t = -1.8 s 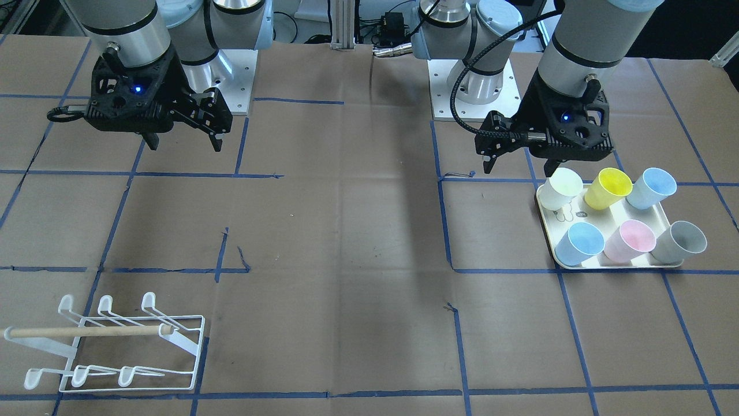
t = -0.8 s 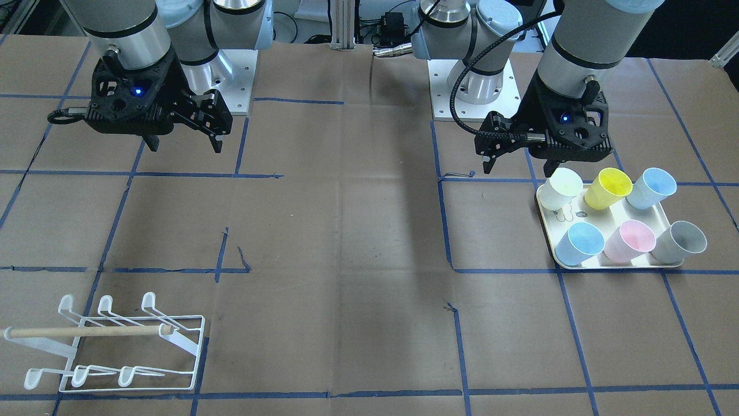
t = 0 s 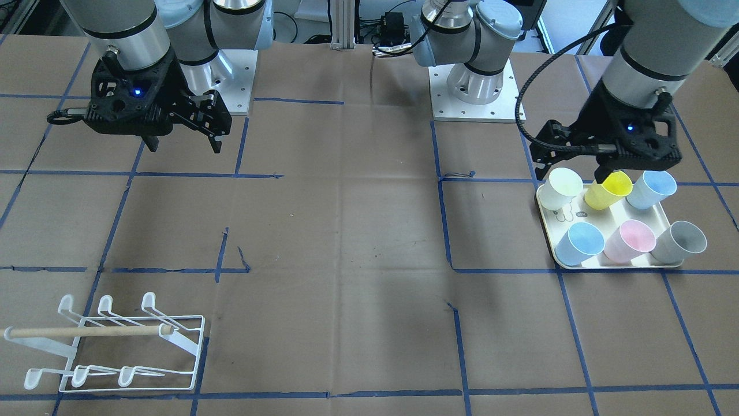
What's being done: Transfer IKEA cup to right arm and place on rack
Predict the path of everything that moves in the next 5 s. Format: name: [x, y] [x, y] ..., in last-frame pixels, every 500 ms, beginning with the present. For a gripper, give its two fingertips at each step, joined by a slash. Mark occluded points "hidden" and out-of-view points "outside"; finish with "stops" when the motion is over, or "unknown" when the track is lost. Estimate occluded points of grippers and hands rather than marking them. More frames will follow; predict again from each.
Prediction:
light blue cup: [580, 243] [580, 243] [580, 243] [580, 243] [580, 243] [580, 243] [581, 242] [610, 233] [639, 224] [635, 236] [577, 278]
robot's left gripper: [592, 179]/[538, 176] [638, 191]/[590, 191] [625, 212]/[581, 212] [609, 232]/[568, 233] [596, 238]/[556, 239] [590, 239]/[551, 240] [580, 241]/[557, 242] [577, 241]/[576, 241] [620, 218]/[618, 218] [632, 223]/[631, 223] [571, 259]/[570, 258]
robot's right gripper: [217, 149]/[160, 148] [215, 149]/[157, 147] [210, 148]/[151, 146] [219, 162]/[163, 159] [248, 182]/[201, 180] [268, 204]/[236, 209] [274, 185]/[266, 198] [301, 159]/[303, 179] [299, 161]/[306, 179] [299, 167]/[306, 183] [300, 169]/[306, 185]

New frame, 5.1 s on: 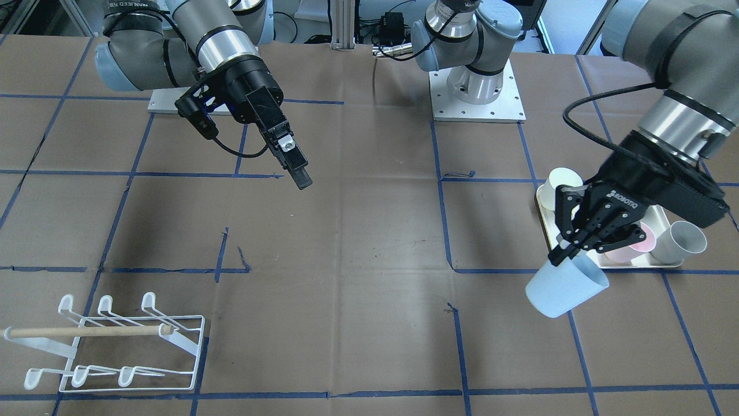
light blue cup: [567, 285] [488, 268] [446, 259] [409, 251] [374, 243] [372, 235] stops
robot's left gripper: [557, 262]/[556, 262] [479, 244]/[478, 243] [424, 229]/[423, 228] [379, 228]/[379, 227] [370, 218]/[369, 217] [368, 210]/[367, 209] stops
robot's right gripper: [300, 169]/[306, 185] [301, 171]/[306, 187] [301, 182]/[307, 193] [304, 189]/[309, 196] [311, 193]/[316, 196] [321, 214]/[324, 213] [336, 228]/[336, 224] [347, 232]/[344, 227] [356, 238]/[352, 232] [358, 242]/[354, 236] [360, 245]/[356, 238]

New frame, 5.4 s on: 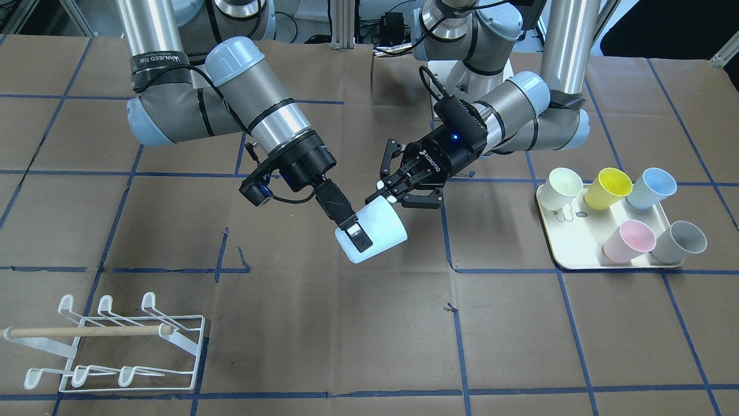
light blue cup: [371, 232] [372, 232] [373, 231] [371, 232] [369, 233] [367, 233] [329, 257] [227, 301] [145, 340] [127, 363] [110, 386]
robot's left gripper: [368, 207]/[367, 205] [368, 206]/[367, 205] [368, 206]/[367, 205] [374, 212]/[364, 199] [396, 222]/[365, 184] [459, 232]/[421, 187] [507, 280]/[464, 241] [553, 336]/[502, 319] [533, 295]/[479, 289] [537, 215]/[484, 213] [553, 176]/[501, 177]
robot's right gripper: [366, 245]/[360, 238] [368, 247]/[363, 240] [369, 247]/[365, 242] [370, 246]/[365, 241] [369, 246]/[365, 241] [366, 249]/[362, 244] [315, 281]/[312, 277] [237, 312]/[219, 315] [144, 356]/[107, 361] [107, 405]/[53, 414] [120, 413]/outside

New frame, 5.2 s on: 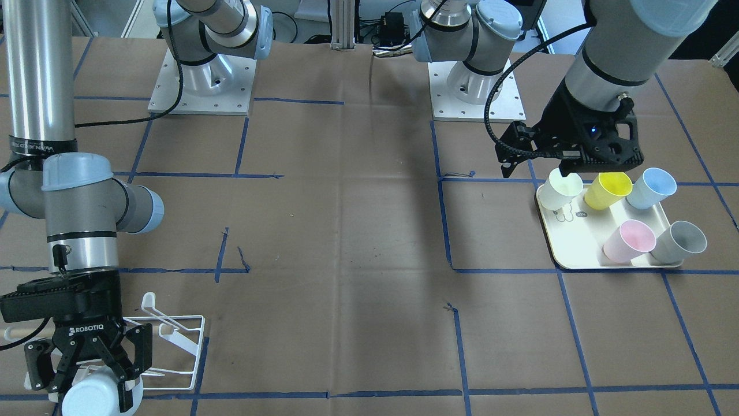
light blue cup: [102, 396] [114, 391] [125, 385] [137, 380] stops
white cup: [561, 188] [561, 188] [561, 188] [561, 188] [561, 188] [561, 188] [563, 188] [595, 189] [626, 190] [640, 198] [595, 231]
robot's left gripper: [573, 162]/[522, 164] [592, 135]/[548, 137] [597, 135]/[558, 136] [589, 156]/[551, 158] [573, 175]/[537, 177] [567, 181]/[531, 183] [556, 185]/[534, 186] [557, 186]/[556, 186] [590, 183]/[589, 183] [642, 184]/[641, 184] [626, 235]/[624, 235]
robot's right gripper: [129, 405]/[79, 414] [139, 392]/[91, 401] [142, 387]/[90, 396] [147, 383]/[81, 394] [138, 376]/[67, 388] [143, 356]/[68, 370] [199, 305]/[130, 326] [270, 252]/[219, 274] [305, 232]/[281, 251] [299, 239]/[297, 248] [295, 240]/[300, 246]

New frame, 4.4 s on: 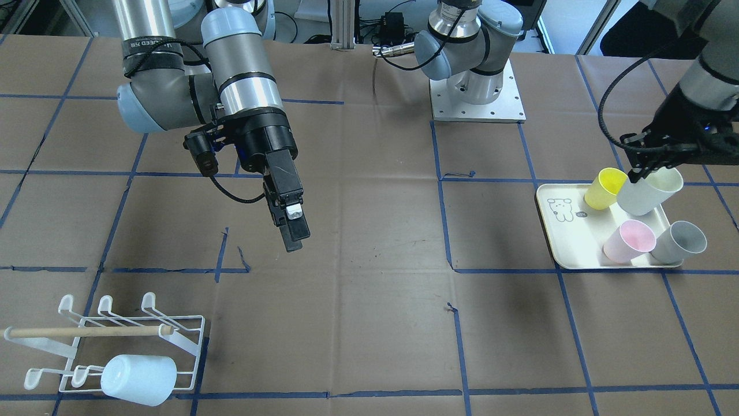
white cup: [650, 191] [606, 223] [562, 255] [518, 288] [471, 266] [424, 238] [409, 230] [398, 224] stops
robot's left gripper: [632, 181]/[631, 181] [636, 221]/[634, 221] [578, 259]/[576, 258] [508, 258]/[507, 257] [462, 234]/[461, 232] [420, 209]/[419, 208] [399, 199]/[399, 197] stops
robot's right gripper: [302, 238]/[294, 249] [295, 239]/[300, 246] [297, 240]/[301, 246] [305, 241]/[308, 244] [327, 237]/[331, 236] [335, 238]/[339, 236] [347, 239]/[348, 236] [361, 234]/[360, 232] [377, 236]/[373, 234] [384, 242]/[379, 239] [386, 246]/[381, 242]

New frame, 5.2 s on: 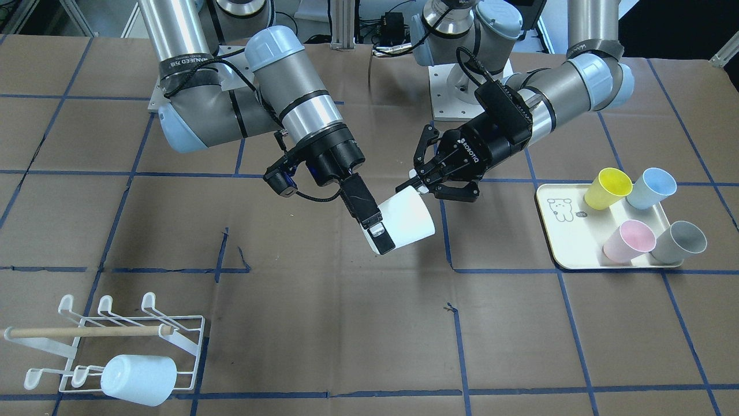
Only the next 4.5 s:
white cup: [400, 221] [400, 219] [400, 217] [394, 220] [380, 228] [366, 236] [265, 270] [156, 307] [79, 336] [20, 362]
robot's left gripper: [398, 196]/[397, 194] [398, 194]/[397, 193] [399, 196]/[397, 193] [416, 211]/[391, 173] [462, 223]/[424, 175] [517, 248]/[471, 206] [568, 282]/[515, 261] [575, 268]/[521, 264] [558, 216]/[505, 219] [546, 181]/[493, 184]
robot's right gripper: [386, 247]/[381, 243] [388, 251]/[385, 248] [388, 251]/[385, 248] [388, 251]/[385, 249] [388, 252]/[384, 249] [351, 273]/[352, 269] [257, 313]/[256, 310] [143, 346]/[128, 345] [30, 373]/outside outside

